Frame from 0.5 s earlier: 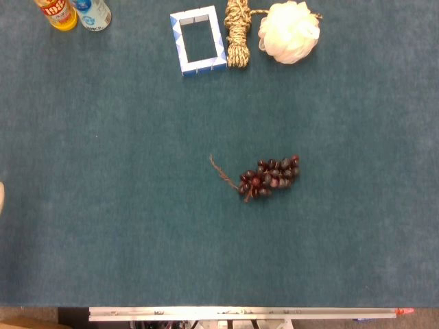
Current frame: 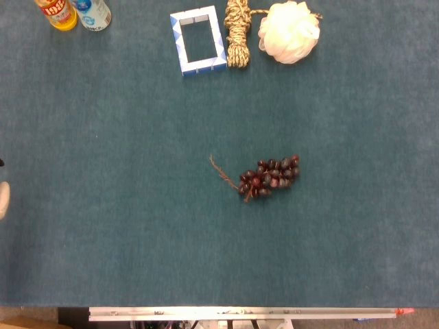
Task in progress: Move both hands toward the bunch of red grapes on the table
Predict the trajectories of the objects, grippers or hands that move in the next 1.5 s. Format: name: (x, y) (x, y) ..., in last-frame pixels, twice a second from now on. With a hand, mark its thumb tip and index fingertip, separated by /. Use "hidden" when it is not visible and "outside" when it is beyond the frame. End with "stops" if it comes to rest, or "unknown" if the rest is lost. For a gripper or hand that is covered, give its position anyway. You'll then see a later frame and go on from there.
left robot hand: (5, 184)/(0, 130) (57, 188)/(59, 134) (102, 203)/(116, 153) (127, 221)/(150, 175)
right robot hand: outside (414, 178)/(390, 136) (377, 200)/(345, 164) (349, 219)/(309, 188)

